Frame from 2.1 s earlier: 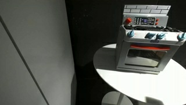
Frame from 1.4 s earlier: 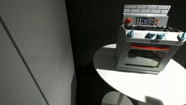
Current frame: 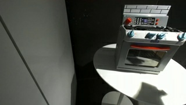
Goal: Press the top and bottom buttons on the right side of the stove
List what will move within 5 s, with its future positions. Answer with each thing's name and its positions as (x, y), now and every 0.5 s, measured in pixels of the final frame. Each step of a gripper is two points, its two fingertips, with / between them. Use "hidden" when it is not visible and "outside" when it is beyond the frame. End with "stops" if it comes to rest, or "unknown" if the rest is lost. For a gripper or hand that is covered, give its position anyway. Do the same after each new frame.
black robot gripper: outside outside outside outside outside outside (179, 16)/(185, 21) (172, 17)/(185, 21) (169, 17)/(184, 21) (167, 17)/(182, 21) (166, 17)/(180, 21)

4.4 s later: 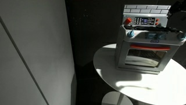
black robot gripper: (167, 18)/(182, 22) (166, 17)/(180, 21) (165, 16)/(179, 20) (164, 16)/(177, 20) (162, 16)/(175, 21) (161, 17)/(173, 22) (160, 16)/(172, 21) (159, 17)/(171, 22) (159, 17)/(170, 22) (158, 18)/(170, 23) (157, 18)/(169, 23)

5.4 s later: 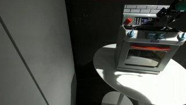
black robot gripper: (156, 18)/(168, 24) (157, 18)/(169, 23) (158, 18)/(170, 22) (158, 18)/(170, 22) (159, 17)/(170, 22) (159, 17)/(170, 22) (158, 18)/(170, 23) (157, 18)/(169, 23) (158, 17)/(170, 22) (160, 17)/(172, 22) (162, 17)/(175, 22)

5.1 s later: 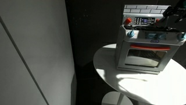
black robot gripper: (163, 18)/(175, 22) (162, 18)/(175, 22) (162, 18)/(175, 23) (161, 19)/(174, 24) (160, 19)/(173, 24) (159, 20)/(172, 25) (159, 20)/(171, 25) (158, 20)/(171, 25) (158, 21)/(170, 26) stops

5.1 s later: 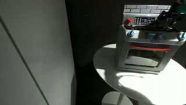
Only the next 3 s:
black robot gripper: (157, 21)/(169, 26) (157, 21)/(169, 26) (159, 20)/(172, 24) (164, 19)/(176, 23) (172, 18)/(182, 23) (179, 18)/(185, 22) outside

